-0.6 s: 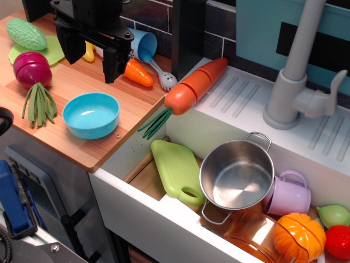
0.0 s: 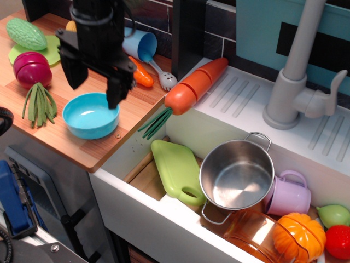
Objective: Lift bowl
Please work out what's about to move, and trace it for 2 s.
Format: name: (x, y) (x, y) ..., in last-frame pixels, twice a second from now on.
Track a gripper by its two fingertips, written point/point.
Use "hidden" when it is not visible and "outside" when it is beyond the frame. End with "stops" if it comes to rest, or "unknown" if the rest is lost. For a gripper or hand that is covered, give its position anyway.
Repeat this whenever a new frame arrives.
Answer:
light blue bowl: (91, 116) (91, 116) (94, 115) (97, 102) (95, 73)
black robot gripper: (74, 89)/(112, 108) (84, 119)/(119, 139) (96, 125)/(120, 141) (111, 110)/(120, 121) (110, 82)/(119, 94)

